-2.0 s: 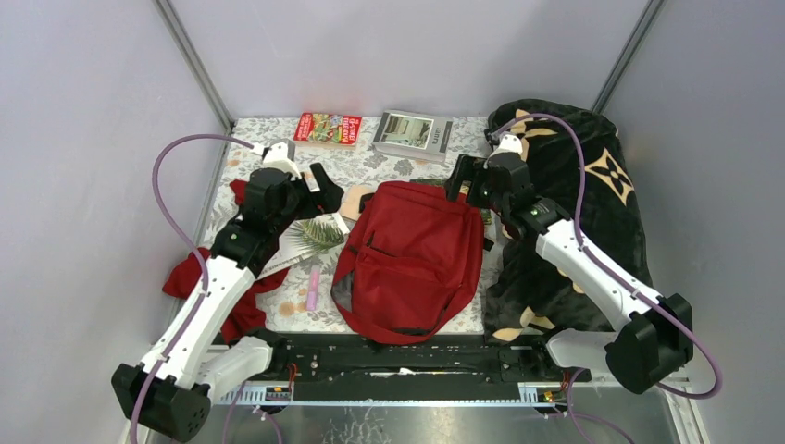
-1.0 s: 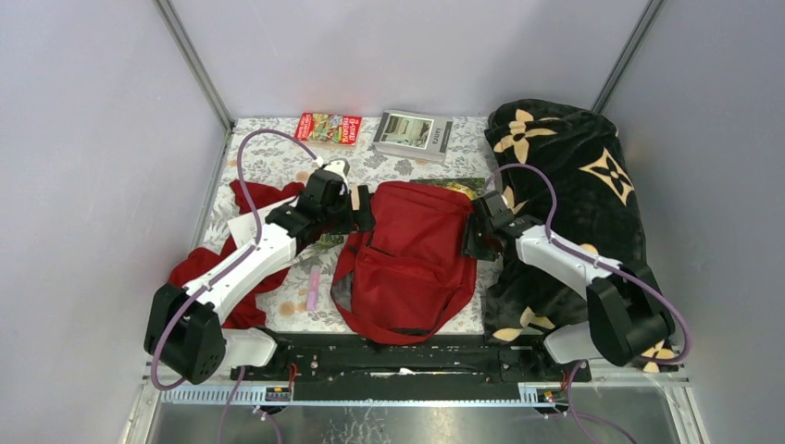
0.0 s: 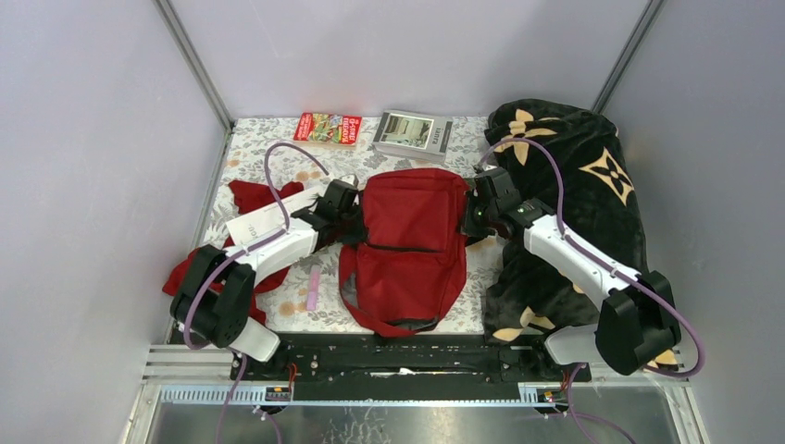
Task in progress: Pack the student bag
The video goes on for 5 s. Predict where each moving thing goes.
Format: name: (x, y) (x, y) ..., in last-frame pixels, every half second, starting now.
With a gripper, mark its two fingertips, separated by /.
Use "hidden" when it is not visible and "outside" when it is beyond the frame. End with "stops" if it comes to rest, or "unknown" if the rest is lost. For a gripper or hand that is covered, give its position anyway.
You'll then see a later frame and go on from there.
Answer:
red backpack: (406, 251) (406, 204) (411, 206) stops
robot's left gripper: (368, 236)/(368, 236) (371, 165)/(371, 165) (379, 160)/(385, 159) (347, 152)/(376, 144) (320, 199)/(350, 189) (324, 208)/(353, 198) (324, 213)/(353, 203) (323, 191)/(351, 180) (338, 262)/(366, 252) (367, 247)/(367, 247) (376, 222)/(376, 222)
robot's right gripper: (458, 228)/(458, 228) (465, 195)/(465, 195) (453, 180)/(484, 183) (417, 219)/(448, 210) (392, 268)/(417, 250) (402, 258)/(402, 258) (402, 242)/(402, 242) (413, 131)/(413, 131) (413, 210)/(413, 210) (400, 235)/(422, 222) (383, 261)/(405, 242)

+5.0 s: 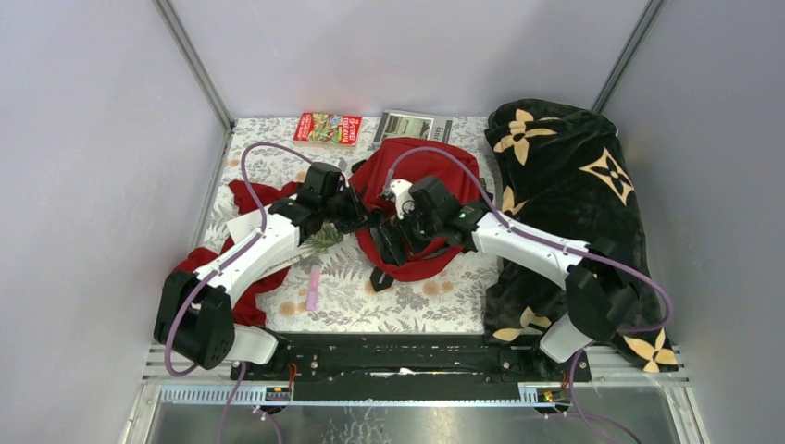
red backpack: (415, 210) (416, 211) (416, 211) (418, 191) (423, 154) (421, 168) (416, 193) (413, 209) (417, 207) stops
white book with palm leaf cover: (288, 232) (288, 232) (288, 232) (288, 232) (288, 232) (288, 232) (288, 232) (288, 232) (295, 227) (302, 221) (303, 221)
robot's left gripper: (376, 222)/(376, 222) (376, 225)/(376, 225) (376, 225)/(376, 225) (357, 214)/(382, 202) (338, 199)/(362, 188) (303, 194)/(329, 178) (261, 232)/(288, 208) (233, 270)/(251, 239) (258, 266)/(275, 239) (264, 258)/(284, 232) (258, 260)/(278, 236)
robot's right gripper: (384, 259)/(405, 240) (384, 253)/(406, 231) (377, 262)/(399, 244) (399, 206)/(399, 206) (428, 116)/(428, 116) (412, 210)/(412, 210) (394, 226)/(420, 213) (387, 227)/(412, 216) (389, 237)/(413, 227) stops

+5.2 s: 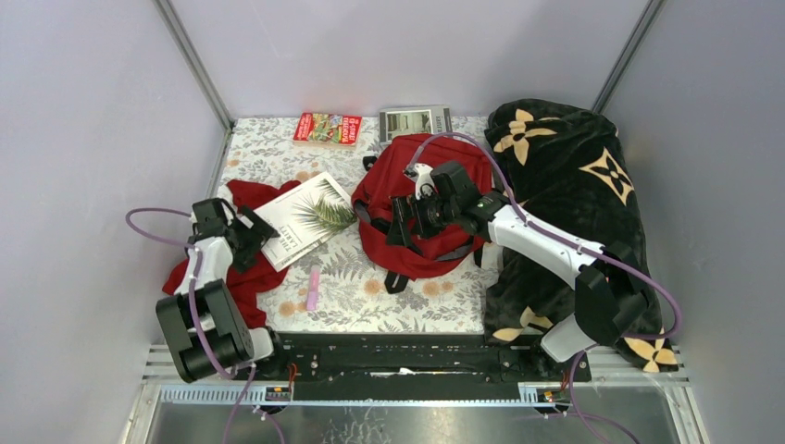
white book with palm leaf cover: (303, 221) (303, 221) (305, 212) (309, 206) (330, 192) (355, 177) (379, 162) (397, 190) (410, 199) (438, 191) (476, 177)
robot's left gripper: (256, 257)/(276, 233) (267, 256)/(285, 232) (273, 243)/(284, 221) (281, 226)/(288, 207) (299, 214)/(302, 209) (280, 163)/(283, 160) (343, 187)/(345, 188) (353, 211)/(353, 214) (359, 210)/(358, 214) (374, 199)/(372, 200) (365, 180)/(384, 187)
robot's right gripper: (387, 242)/(410, 232) (387, 245)/(410, 235) (386, 248)/(409, 237) (384, 252)/(407, 241) (383, 255)/(407, 243) (383, 236)/(407, 223) (427, 180)/(450, 173) (455, 181)/(484, 172) (446, 218)/(456, 214) (452, 207)/(451, 206) (480, 182)/(487, 186)

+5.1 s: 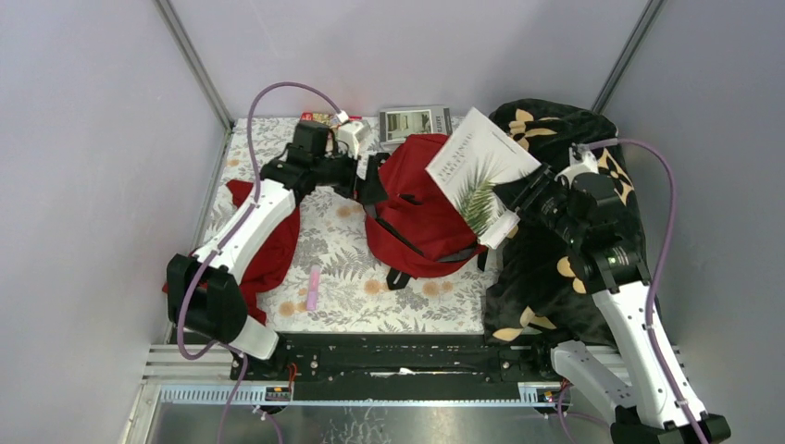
red backpack: (432, 206) (432, 206) (432, 206) (432, 206) (432, 204) (431, 175) (374, 128) (314, 162) (285, 201) (303, 227) (300, 226)
white book with palm leaf cover: (483, 174) (505, 179) (506, 180) (502, 182) (503, 182) (537, 168) (534, 164) (516, 170) (496, 177) (480, 182) (475, 183)
robot's left gripper: (365, 185)/(388, 196) (394, 201)/(408, 228) (392, 215)/(404, 240) (391, 219)/(401, 247) (398, 249)/(398, 250) (406, 151)/(406, 151) (337, 75)/(337, 75) (215, 30)/(215, 30) (304, 196)/(318, 195) (332, 199)/(361, 207) (321, 206)/(349, 212)
robot's right gripper: (496, 187)/(504, 192) (515, 189)/(525, 195) (515, 190)/(525, 196) (509, 193)/(518, 198) (508, 194)/(517, 199) (540, 183)/(549, 190) (536, 179)/(546, 186) (523, 181)/(532, 187) (503, 185)/(512, 191) (492, 189)/(500, 195) (488, 190)/(496, 195)

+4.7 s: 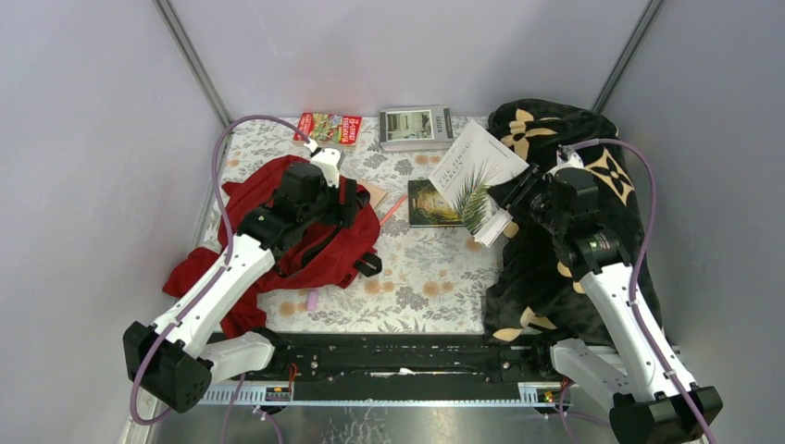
white book with palm leaf cover: (478, 182) (472, 184) (454, 182) (396, 186) (372, 205) (346, 213) (307, 209) (294, 208) (294, 211) (301, 217) (305, 220)
robot's left gripper: (329, 202)/(357, 209) (322, 213)/(348, 220) (337, 220)/(337, 220) (300, 138)/(300, 138) (308, 156)/(308, 156) (328, 165)/(328, 165) (327, 157)/(327, 157) (328, 159)/(328, 159) (319, 162)/(319, 162) (298, 165)/(298, 165) (301, 197)/(301, 197)
robot's right gripper: (490, 189)/(498, 195) (485, 190)/(493, 195) (471, 188)/(478, 193) (417, 177)/(421, 181) (400, 204)/(406, 210) (365, 218)/(370, 224) (312, 202)/(317, 208) (306, 205)/(312, 210) (302, 219)/(324, 232) (320, 223)/(347, 231) (381, 189)/(412, 194)

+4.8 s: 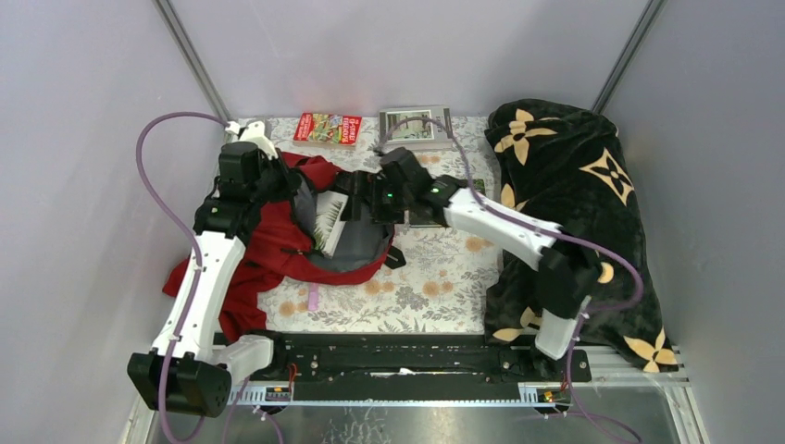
grey book with photo cover: (415, 128) (415, 128) (414, 128) (414, 128) (413, 128) (414, 129) (414, 131) (417, 139) (427, 150) (414, 171) (391, 203)
robot's left gripper: (298, 178)/(298, 178) (295, 223)/(295, 223) (253, 219)/(253, 219) (238, 207)/(238, 207) (230, 207)/(230, 207) (246, 210)/(246, 210) (251, 209)/(285, 205) (262, 205)/(299, 201) (293, 182)/(325, 179) (331, 170)/(353, 172) (372, 193)/(384, 193)
robot's right gripper: (342, 217)/(372, 219) (417, 149)/(445, 161) (425, 132)/(445, 151) (425, 133)/(439, 152) (430, 136)/(437, 148) (431, 138)/(434, 144) (436, 143)/(436, 143) (439, 150)/(439, 150) (451, 141)/(451, 141) (441, 163)/(441, 163) (426, 183)/(426, 183)

